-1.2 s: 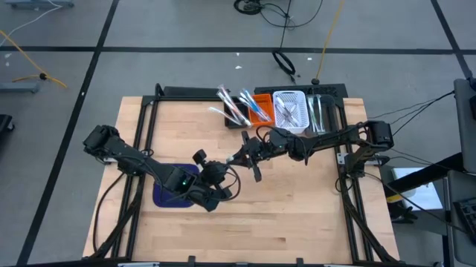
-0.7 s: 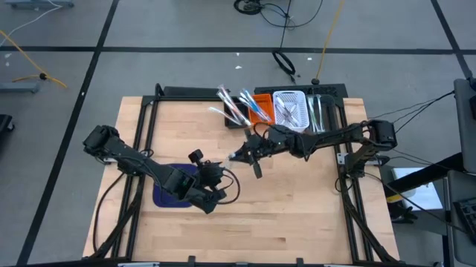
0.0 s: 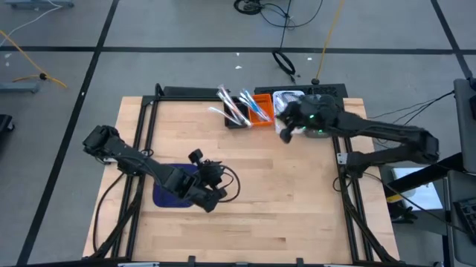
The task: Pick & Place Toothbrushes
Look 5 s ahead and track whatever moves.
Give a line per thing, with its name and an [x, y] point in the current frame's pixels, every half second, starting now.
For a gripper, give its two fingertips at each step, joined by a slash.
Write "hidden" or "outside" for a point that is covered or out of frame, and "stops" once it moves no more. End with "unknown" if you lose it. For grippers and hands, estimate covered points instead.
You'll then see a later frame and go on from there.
green wrapped toothbrush: [277, 119] [302, 114] [316, 110] [316, 111] [316, 112] [317, 113] [318, 113] hidden [319, 114] stops
robot's left gripper: [222, 162]/[225, 167] [223, 159]/[226, 163] [223, 159]/[226, 163] [223, 159]/[227, 163] [223, 159]/[227, 163] [223, 159]/[227, 163] [223, 159]/[227, 163] [222, 141]/[226, 146] [218, 130]/[220, 135] [202, 138]/[204, 143] [195, 145]/[196, 150]
robot's right gripper: [274, 116]/[274, 116] [309, 98]/[309, 97] [319, 95]/[320, 95] [319, 99]/[320, 99] [317, 101]/[320, 100] [315, 102]/[322, 99] [314, 103]/[323, 99] [291, 117]/[294, 111] [281, 146]/[281, 138] [288, 156]/[288, 148] [289, 157]/[289, 149]

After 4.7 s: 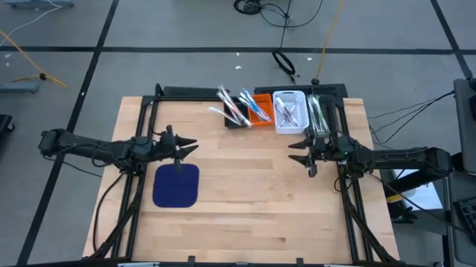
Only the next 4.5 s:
robot's right gripper: [289, 157]/[289, 149] [289, 158]/[289, 149] [291, 157]/[291, 148] [303, 154]/[301, 145] [298, 166]/[297, 158] stops

